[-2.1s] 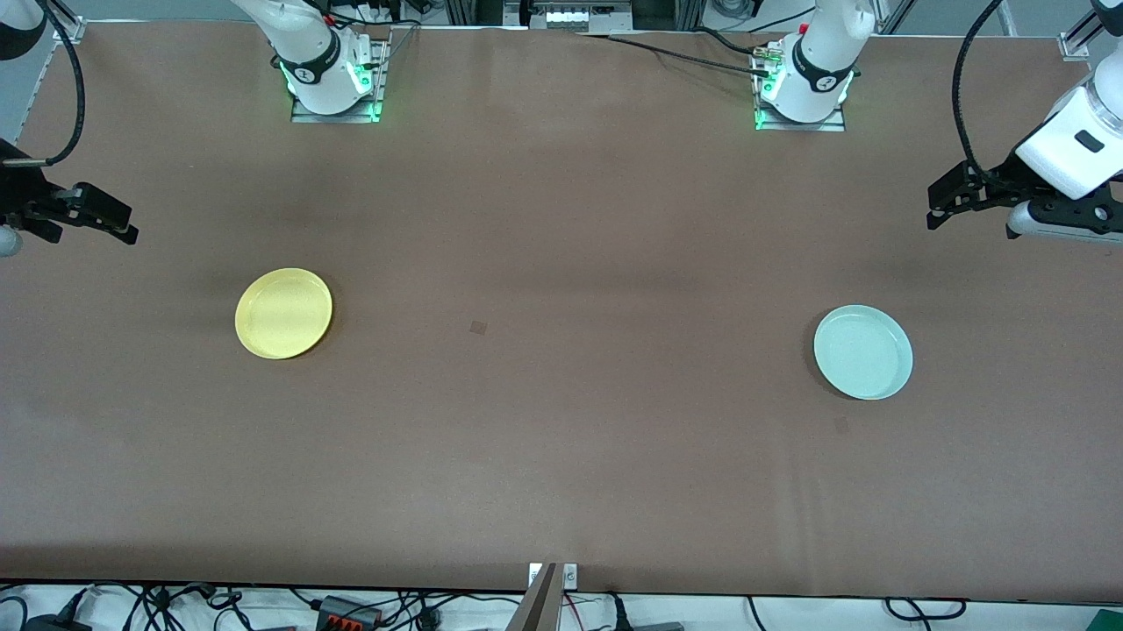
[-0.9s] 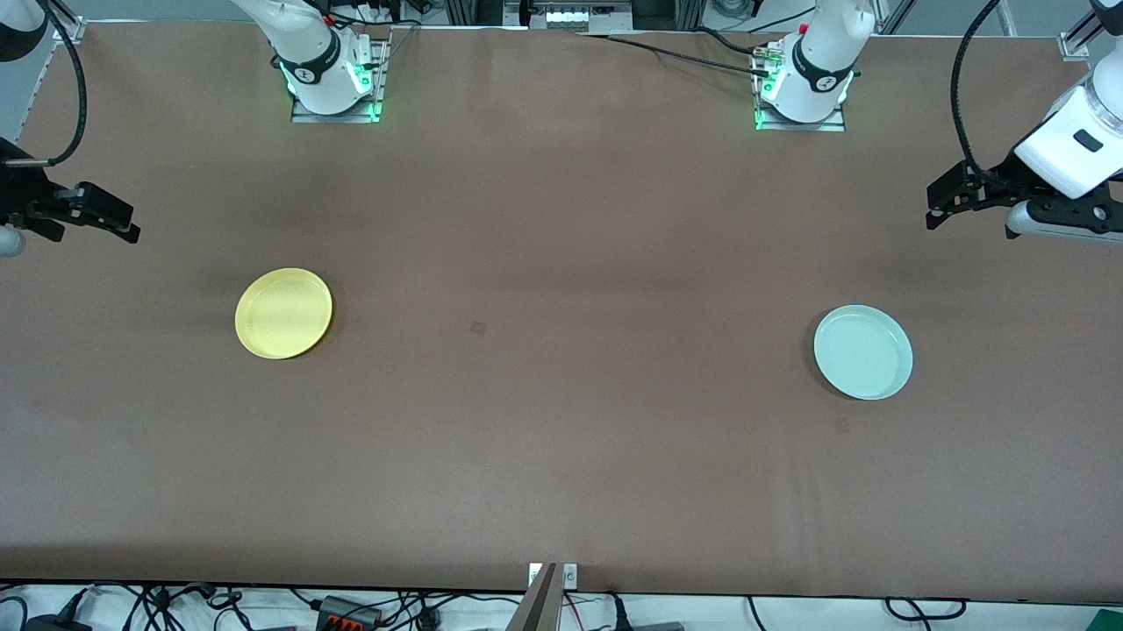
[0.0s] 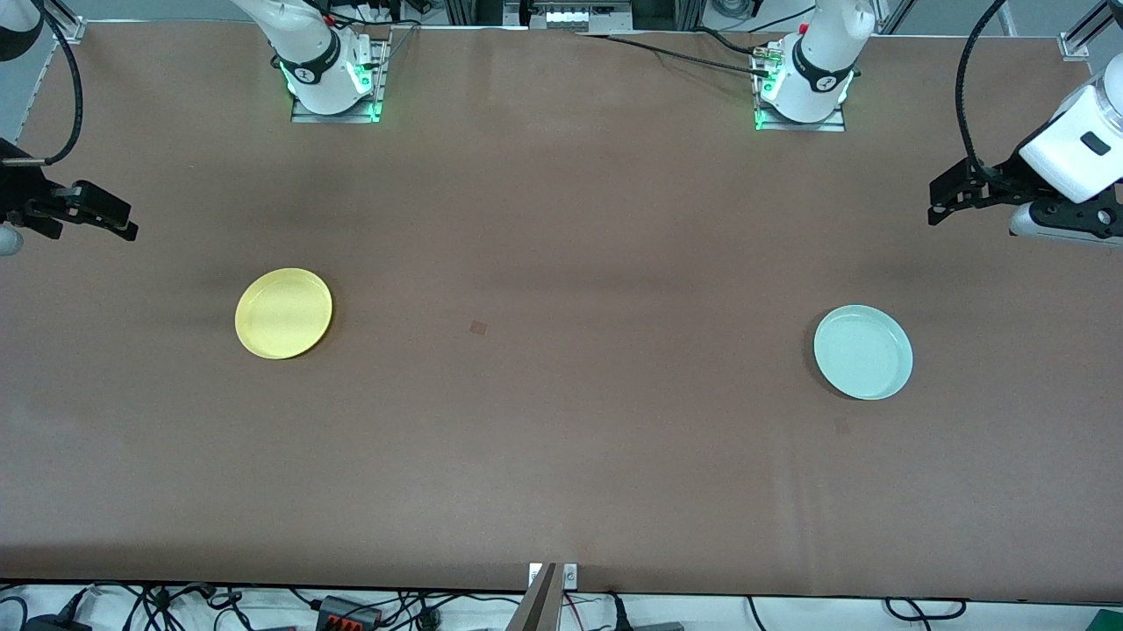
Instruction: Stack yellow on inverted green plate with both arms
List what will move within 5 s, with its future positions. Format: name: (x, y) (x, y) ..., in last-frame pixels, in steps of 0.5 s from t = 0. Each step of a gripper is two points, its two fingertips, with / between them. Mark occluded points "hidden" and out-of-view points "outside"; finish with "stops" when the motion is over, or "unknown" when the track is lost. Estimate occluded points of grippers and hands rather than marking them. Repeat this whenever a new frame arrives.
robot's left gripper: (933, 219)/(1007, 228) (924, 224)/(995, 233) (930, 259)/(999, 267) (952, 319)/(1012, 330) (938, 352)/(986, 366) (908, 352)/(950, 373) (893, 356)/(918, 373) (894, 364)/(908, 373) (904, 375)/(905, 375) (912, 391)/(913, 392) (902, 376)/(903, 377)
robot's right gripper: (62, 233)/(131, 235) (62, 233)/(131, 234) (63, 233)/(131, 235) (60, 233)/(129, 236) (64, 236)/(132, 238) (65, 237)/(133, 239) (93, 253)/(157, 255) (163, 284)/(218, 285) (205, 298)/(253, 300) (206, 303)/(249, 307) (223, 301)/(252, 303)

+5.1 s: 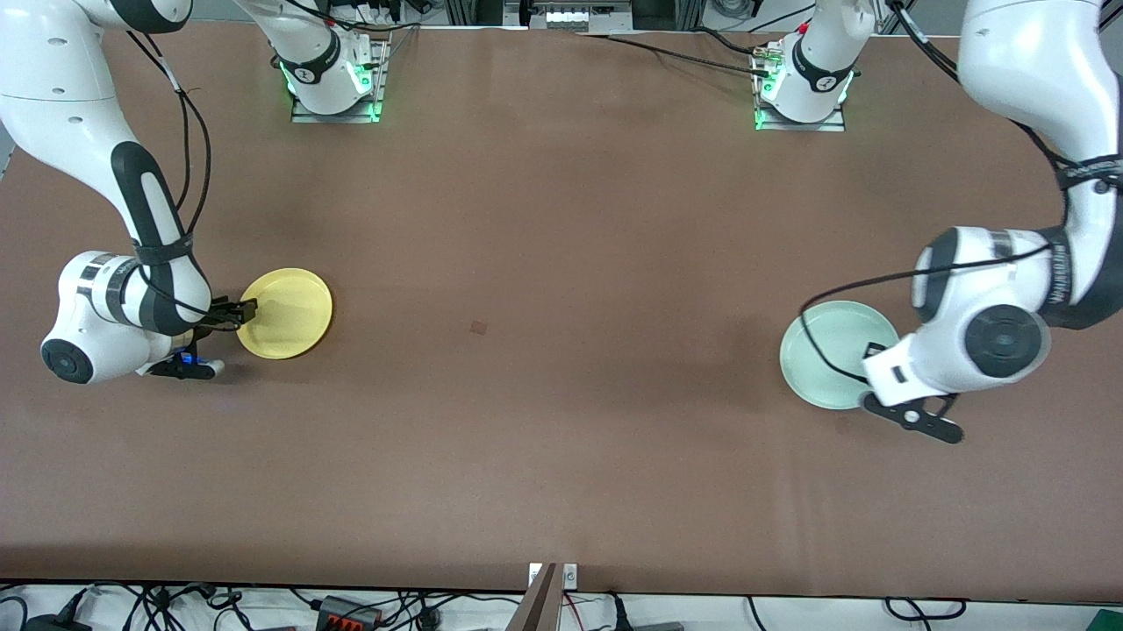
yellow plate: (284, 314) (283, 312) (276, 310) (283, 315) (295, 318) (303, 319) (302, 319) (302, 319) (304, 321) (341, 321) (427, 320)
pale green plate: (839, 354) (775, 333) (721, 314) (714, 309) (707, 307) (685, 310) (647, 310) (635, 315) (638, 320) stops
robot's left gripper: (891, 371)/(893, 371) (826, 334)/(827, 334) (756, 291)/(758, 291) (740, 281)/(741, 281) (729, 277)/(732, 276) (690, 295)/(719, 285) (625, 295)/(659, 289) (596, 294)/(633, 291) (575, 291)/(620, 287) (627, 296)/(679, 290) (769, 306)/(835, 304)
robot's right gripper: (225, 300)/(252, 303) (239, 301)/(241, 301) (223, 300)/(225, 300) (210, 312)/(211, 312) (247, 315)/(249, 315) (248, 315)/(249, 315) (247, 315)/(249, 315) (247, 315)/(248, 315) (245, 318)/(247, 318) (273, 318)/(275, 317) (376, 306)/(377, 306)

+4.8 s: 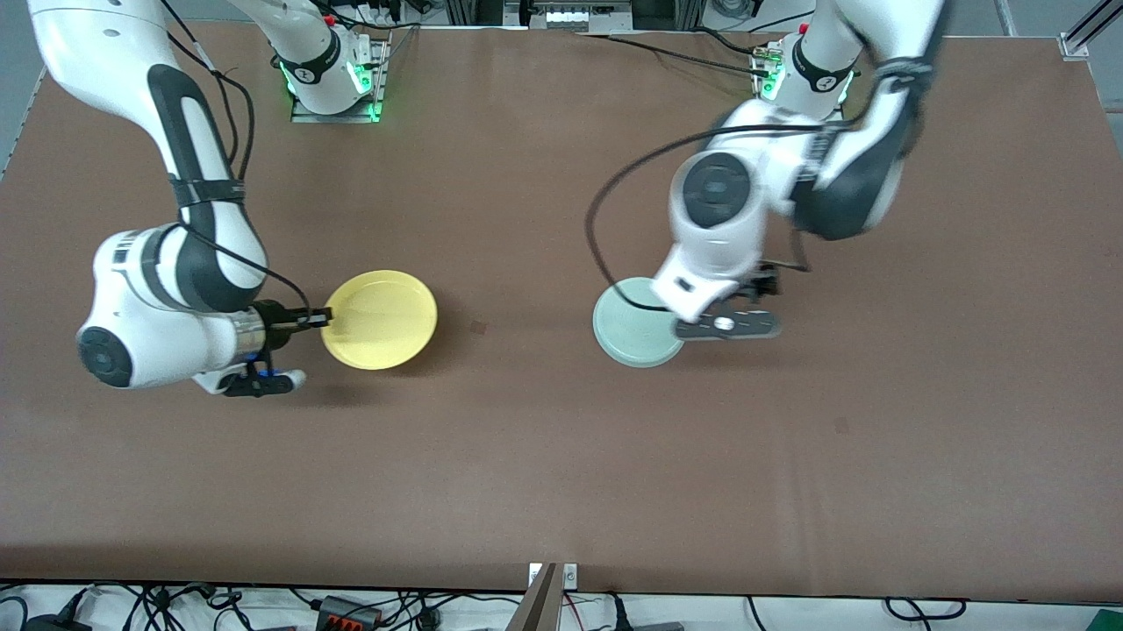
yellow plate: (379, 319) (478, 321) (560, 324) (602, 327) (630, 326) stops
robot's left gripper: (697, 302)/(757, 298) (825, 300)/(893, 298) (901, 270)/(971, 272) (933, 242)/(1002, 246) (940, 226)/(1010, 234) (938, 222)/(1008, 231) (927, 218)/(1002, 229) stops
robot's right gripper: (328, 313)/(329, 313) (427, 303)/(428, 303) (513, 298)/(515, 298) (564, 300)/(565, 300) (590, 297)/(591, 298) (597, 291)/(598, 292) (600, 289)/(601, 290) (596, 289)/(605, 294) (587, 287)/(621, 305) (504, 289)/(547, 307) (363, 294)/(414, 309)

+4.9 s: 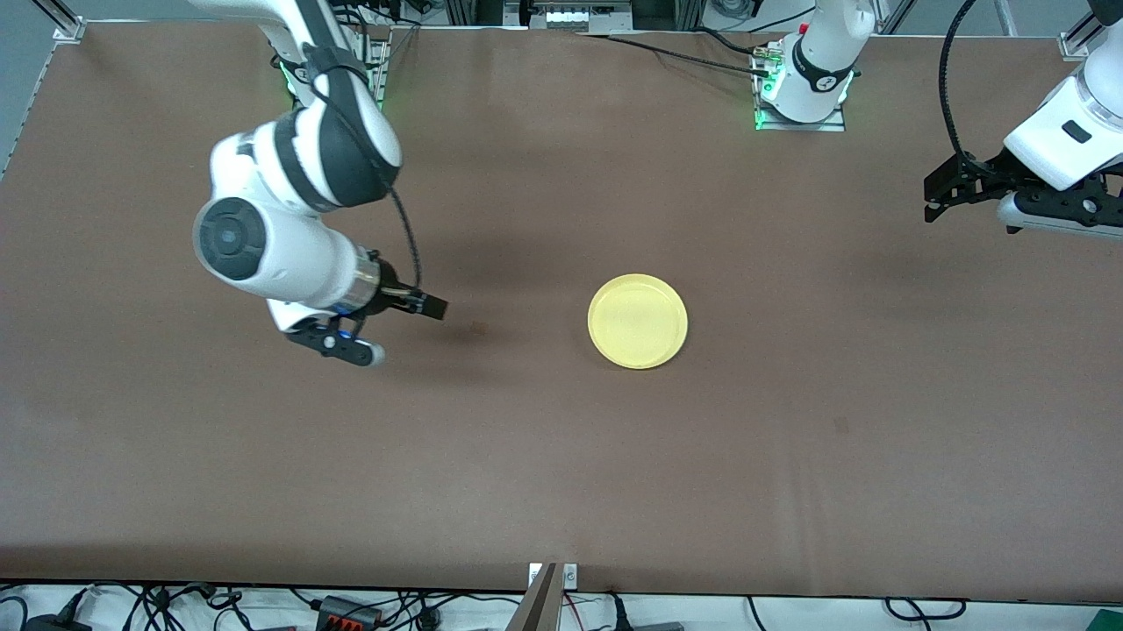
robot's right gripper: (387, 293)/(437, 310) (284, 308)/(337, 323) (211, 312)/(271, 323) (86, 294)/(154, 299) (47, 272)/(120, 274) (55, 268)/(128, 270) (70, 237)/(140, 239) (88, 225)/(155, 226) stops

